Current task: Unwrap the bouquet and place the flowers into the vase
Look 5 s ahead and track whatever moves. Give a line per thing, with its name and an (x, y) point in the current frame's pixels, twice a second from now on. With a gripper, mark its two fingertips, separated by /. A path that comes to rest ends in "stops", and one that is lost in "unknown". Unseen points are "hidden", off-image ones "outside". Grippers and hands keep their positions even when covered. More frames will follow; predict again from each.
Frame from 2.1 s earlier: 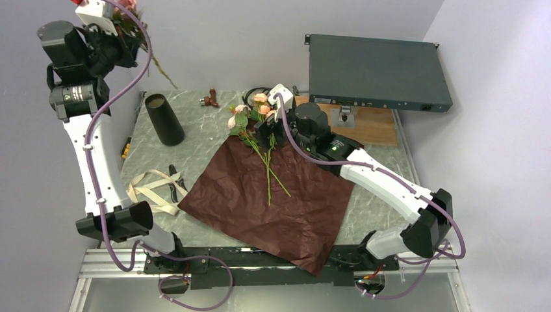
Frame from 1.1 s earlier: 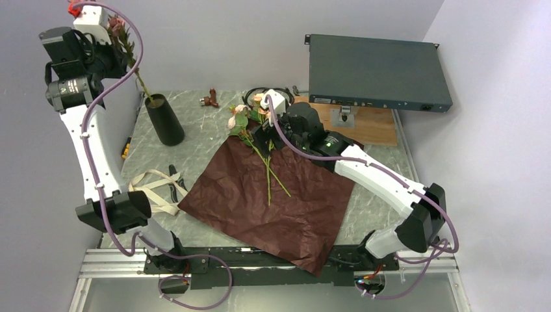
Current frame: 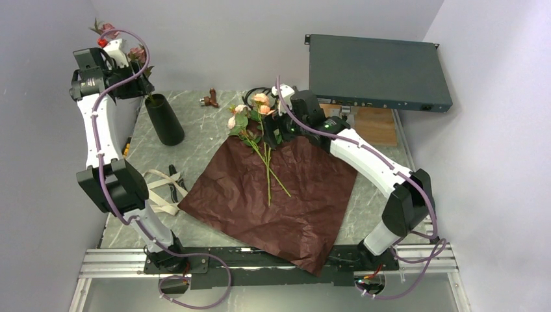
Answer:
peach rose stem with bud: (271, 138) (271, 138) (271, 138) (271, 138) (271, 138) (272, 136) (272, 134) (271, 121) (271, 98) (261, 88) (253, 80)
robot's left gripper: (138, 90)/(153, 88) (130, 88)/(155, 86) (150, 96)/(174, 98) (158, 95)/(182, 98) (159, 96)/(182, 100) (159, 96)/(182, 100) (159, 96)/(182, 100) (164, 96)/(187, 99) (181, 90)/(196, 92) (221, 100)/(225, 101) (251, 105)/(253, 109)
robot's right gripper: (264, 139)/(283, 127) (267, 145)/(283, 134) (265, 148)/(279, 143) (273, 149)/(279, 149) (270, 147)/(276, 147) (269, 151)/(273, 151) (272, 152)/(272, 152) (271, 137)/(271, 137) (265, 117)/(265, 117) (257, 116)/(257, 116) (256, 122)/(256, 122)

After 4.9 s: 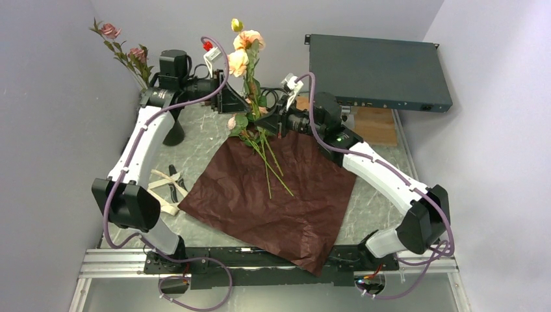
dusky pink rose stem: (127, 57) (127, 57) (127, 57) (127, 57) (131, 58) (133, 58) (136, 59) (157, 62) (164, 67) (164, 66) (150, 68)
peach rose stem with bud: (253, 79) (251, 78) (236, 62) (168, 52) (126, 41) (117, 38) (120, 40) (116, 42) (116, 44) (118, 38) (113, 34)
robot's left gripper: (249, 105)/(251, 109) (260, 107)/(260, 108) (246, 92)/(246, 92) (179, 60)/(179, 60) (131, 52)/(131, 52) (117, 42)/(117, 42) (126, 49)/(126, 49) (128, 57)/(128, 57) (131, 62)/(131, 62) (121, 44)/(121, 44) (118, 52)/(118, 52)
robot's right gripper: (256, 121)/(256, 121) (256, 124)/(256, 124) (251, 130)/(259, 120) (248, 135)/(262, 119) (247, 137)/(260, 122) stops

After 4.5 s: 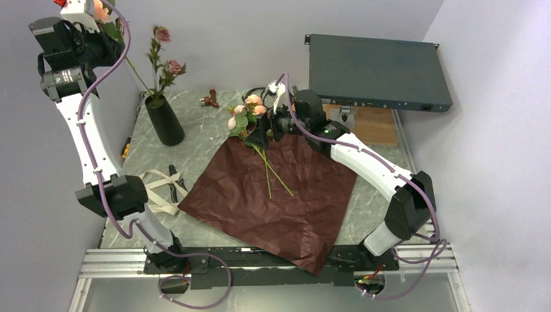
dusky pink rose stem: (164, 65) (149, 69) (148, 67) (167, 60) stops
peach rose stem with bud: (118, 38) (112, 34) (109, 32) (109, 37) (110, 45) (118, 53) (129, 56) stops
robot's left gripper: (122, 46)/(122, 46) (116, 49)/(116, 49) (109, 34)/(109, 34) (116, 47)/(116, 47) (127, 68)/(127, 68) (135, 81)/(136, 80) (127, 82)/(141, 78) (108, 68)/(129, 63) (116, 73)/(137, 69) stops
robot's right gripper: (246, 139)/(261, 124) (246, 139)/(260, 125) (246, 140)/(260, 126) (246, 140)/(260, 126) (246, 141)/(260, 127) (246, 142)/(261, 129) (250, 145)/(265, 132) (257, 152)/(270, 140) (269, 168)/(277, 161) (269, 168)/(275, 163) (271, 170)/(274, 168)

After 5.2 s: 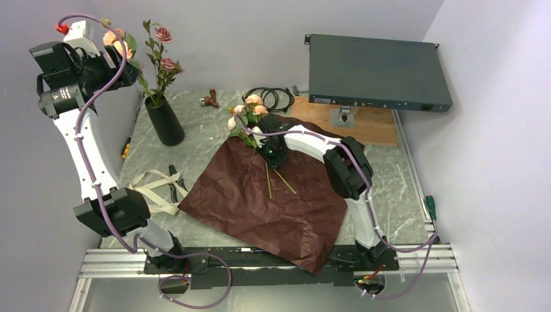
pale pink rose stem: (252, 140) (251, 140) (245, 122) (238, 104) (231, 85) (207, 78) (183, 72) (158, 66) (109, 53) (96, 46) (97, 45)
robot's left gripper: (119, 74)/(139, 70) (131, 80)/(149, 77) (158, 91)/(169, 87) (214, 104)/(219, 104) (235, 98)/(238, 98) (237, 96)/(237, 96) (219, 93)/(219, 93) (176, 79)/(176, 79) (134, 71)/(135, 71) (95, 46)/(95, 46) (92, 38)/(92, 38)
robot's right gripper: (272, 170)/(273, 169) (273, 168)/(273, 168) (267, 145)/(267, 145) (261, 131)/(261, 131) (255, 140)/(255, 140) (253, 145)/(254, 145) (248, 154)/(258, 140) (248, 157)/(260, 138) stops

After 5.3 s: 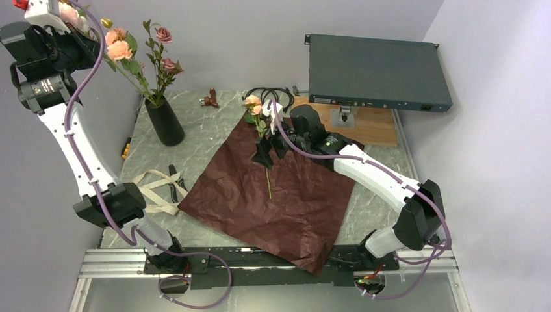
pale pink rose stem: (98, 44) (108, 47) (122, 53) (125, 56) (128, 59) (128, 61) stops
robot's left gripper: (101, 44)/(101, 44) (118, 56)/(118, 56) (136, 74)/(136, 74) (143, 83)/(143, 83) (143, 90)/(150, 89) (137, 102)/(155, 98) (135, 107)/(156, 102) (140, 109)/(160, 104) (143, 112)/(163, 107) (145, 112)/(165, 107) (151, 113)/(169, 108)
robot's right gripper: (252, 158)/(265, 139) (252, 157)/(265, 138) (253, 158)/(266, 140) (258, 156)/(273, 140) (263, 154)/(279, 141) (264, 153)/(280, 140) (266, 154)/(283, 145) (262, 146)/(275, 141) (261, 148)/(271, 145) (262, 149)/(266, 147) (264, 147)/(264, 147)

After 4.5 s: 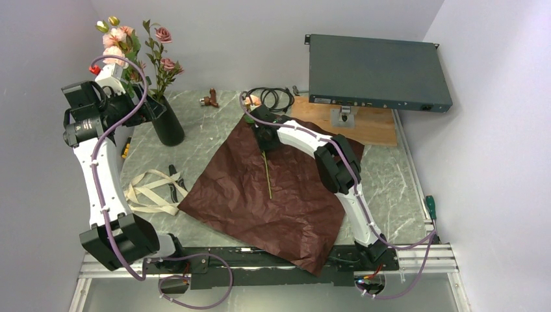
peach rose stem: (260, 134) (258, 134) (254, 112) (250, 94) (244, 95) (238, 97) (238, 97) (224, 89) (185, 70) (139, 48) (118, 38)
robot's left gripper: (145, 112)/(165, 108) (152, 113)/(170, 108) (158, 112)/(174, 108) (177, 107)/(188, 105) (220, 107)/(224, 107) (238, 111)/(239, 112) (240, 110)/(240, 110) (234, 106)/(234, 106) (182, 74)/(182, 74) (127, 43)/(127, 43) (115, 45)/(115, 45)
robot's right gripper: (262, 149)/(266, 148) (264, 146)/(264, 146) (261, 130)/(261, 130) (257, 118)/(257, 118) (251, 124)/(251, 124) (245, 131)/(245, 131) (245, 132)/(246, 132) (239, 142)/(250, 127) (240, 145)/(254, 127) stops

